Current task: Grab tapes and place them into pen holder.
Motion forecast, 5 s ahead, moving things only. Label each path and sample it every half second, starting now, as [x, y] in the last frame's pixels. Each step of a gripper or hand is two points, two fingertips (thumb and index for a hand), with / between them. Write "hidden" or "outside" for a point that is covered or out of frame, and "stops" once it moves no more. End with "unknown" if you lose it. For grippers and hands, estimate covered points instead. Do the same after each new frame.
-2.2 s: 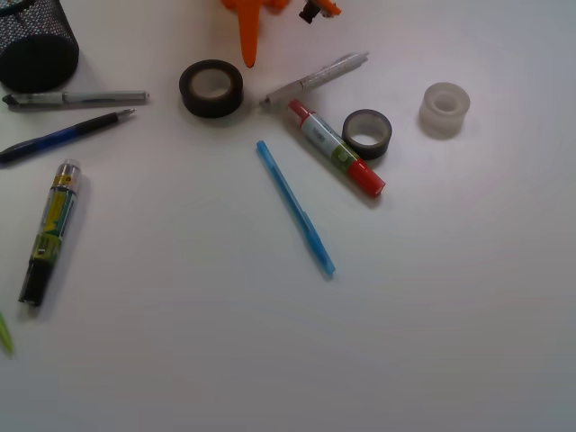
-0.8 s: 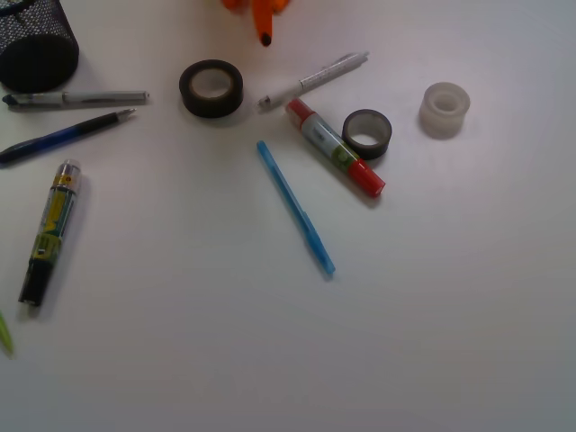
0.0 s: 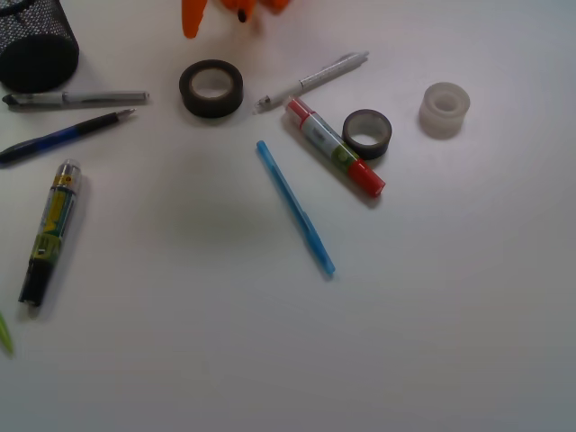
large black tape roll: [212, 88] [212, 88] [212, 88] [210, 79] [195, 40] [185, 16] hidden hidden hidden [28, 36] [31, 45]
gripper: [243, 22]/[206, 46] [210, 59]/[164, 83] [210, 74]/[168, 99] [217, 89]/[184, 115] [215, 88]/[209, 93] outside outside outside outside outside outside

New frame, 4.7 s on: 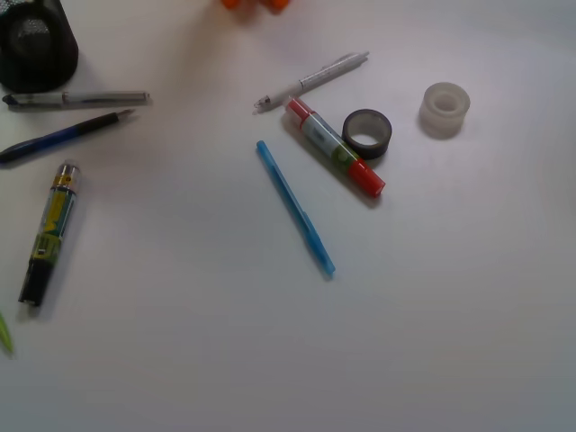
large black tape roll: [28, 36] [44, 51] [105, 65] [140, 89] [138, 125] [137, 130] stops
small black tape roll: [366, 134] [366, 134] [366, 134] [366, 134] [369, 132] [386, 120] [332, 81] [182, 14] [123, 42] [121, 118] [121, 118]
black mesh pen holder: [24, 30] [37, 31] [99, 39] [131, 60] [123, 94] stops
silver pen: [76, 98] [76, 100] [75, 109] [75, 115] [71, 120] stops
red-capped marker: [336, 148] [336, 148] [336, 148] [336, 148] [336, 147] [338, 145] [331, 150] [324, 156] [332, 150] [337, 146] [337, 146]
hand on the left: outside [10, 52]/[96, 13] [61, 67]/[154, 18] [92, 86]/[190, 56] [95, 95]/[188, 80] outside outside outside outside outside outside
gripper: outside outside [340, 67]/[345, 88] [398, 78]/[396, 101] [387, 93]/[383, 123] [386, 102]/[383, 116] [353, 81]/[352, 83] outside [141, 52]/[138, 53] [145, 50]/[95, 70] [282, 14]/[258, 29]

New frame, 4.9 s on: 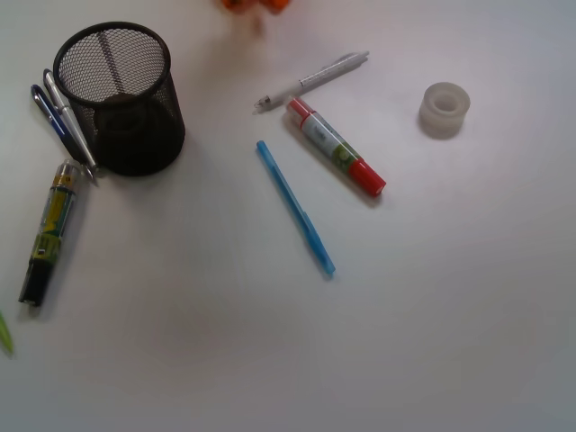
clear tape roll: [445, 108] [445, 108] [445, 108] [447, 107] [421, 94] [344, 62] [267, 31] [177, 11] [112, 52] [112, 117] [112, 117]
gripper: [223, 19]/[188, 32] [442, 58]/[441, 82] [459, 92]/[465, 129] [449, 109]/[445, 147] [448, 103]/[440, 134] [434, 110]/[433, 115] [344, 52]/[341, 56] [109, 25]/[103, 26] [109, 46]/[95, 50] [110, 51]/[59, 60] outside

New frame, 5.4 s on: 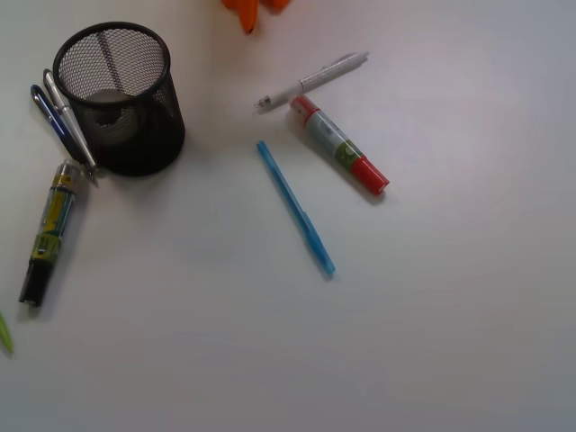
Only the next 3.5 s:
large black tape roll: [137, 131] [137, 131] [143, 140] [150, 148] [157, 157] [65, 104] [49, 89] [52, 82]
small black tape roll: [121, 118] [121, 118] [129, 128] [136, 138] [144, 148] [126, 124] [125, 102] [129, 80]
clear tape roll: [112, 117] [112, 117] [117, 122] [122, 127] [128, 132] [225, 133] [262, 120] [284, 104]
black mesh pen holder: [120, 97] [120, 97] [126, 103] [132, 109] [138, 114] [90, 63] [107, 103] [139, 166]
silver pen: [70, 120] [70, 120] [71, 120] [71, 120] [72, 121] [45, 106] [35, 99] [29, 95]
dark blue and black pen: [63, 132] [63, 132] [63, 132] [63, 132] [63, 132] [41, 138] [37, 140] [38, 142]
hand on the right: outside outside outside outside [148, 36]/[138, 43] [163, 13]/[144, 18] [264, 42]/[230, 50] [387, 85]/[335, 95]
gripper: [247, 37]/[247, 37] [252, 61]/[252, 61] stops

